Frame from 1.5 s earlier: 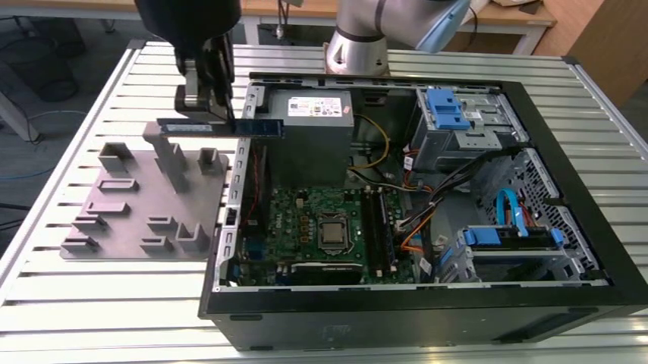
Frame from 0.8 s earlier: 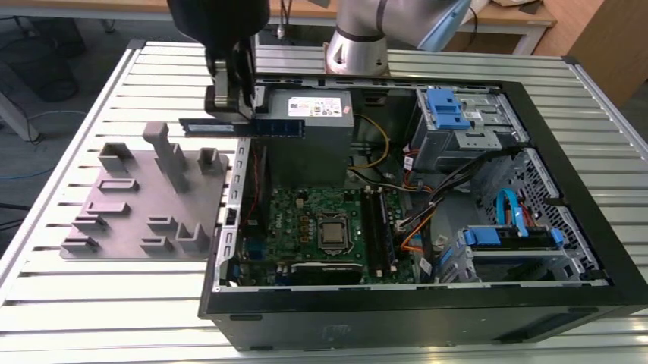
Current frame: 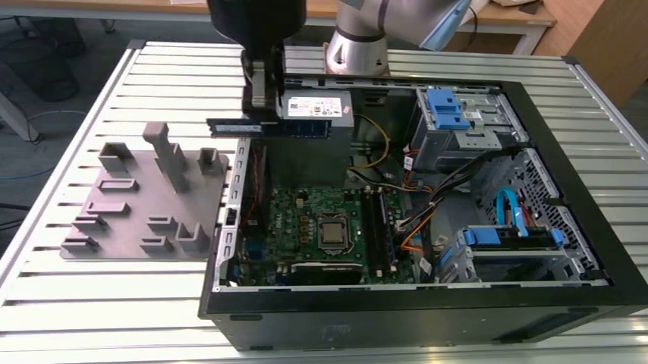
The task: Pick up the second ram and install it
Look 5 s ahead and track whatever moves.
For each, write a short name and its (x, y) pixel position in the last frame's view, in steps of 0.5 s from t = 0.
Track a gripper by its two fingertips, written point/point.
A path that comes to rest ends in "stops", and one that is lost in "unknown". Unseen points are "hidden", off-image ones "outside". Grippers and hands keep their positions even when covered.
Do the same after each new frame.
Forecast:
blue RAM stick: (269, 128) (283, 128) (296, 128) (309, 129) (322, 129) (334, 129) (346, 130) (352, 133) (359, 136) (363, 140) (365, 145)
gripper: (272, 132)/(272, 134) (286, 132)/(286, 134) (301, 132)/(301, 134) (315, 132)/(315, 135) (330, 132)/(330, 135) (344, 133)/(344, 135) (347, 133)/(347, 135) (351, 134)/(352, 136) (361, 138)/(362, 141) (365, 143)/(366, 146) (368, 148)/(368, 151)

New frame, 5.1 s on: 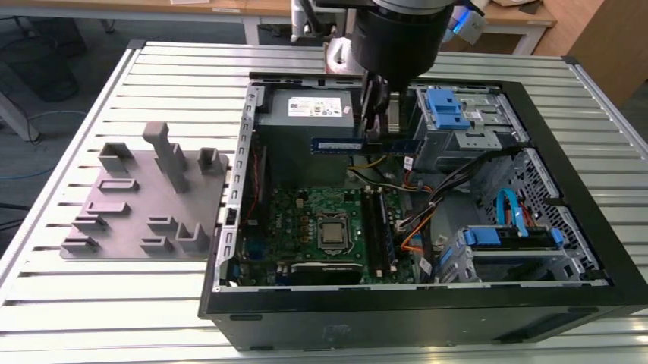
blue RAM stick: (366, 147) (367, 151) (369, 155) (370, 160) (372, 164) (373, 171) (372, 180) (371, 187) (371, 193) (370, 196) (369, 199)
gripper: (368, 150)/(369, 152) (370, 154)/(371, 156) (373, 158)/(373, 160) (376, 161)/(376, 163) (376, 166)/(376, 168) (375, 174)/(375, 176) (374, 183)/(375, 186) (374, 189)/(374, 192) (373, 194)/(373, 197) (372, 198)/(372, 200) (371, 200)/(372, 203)

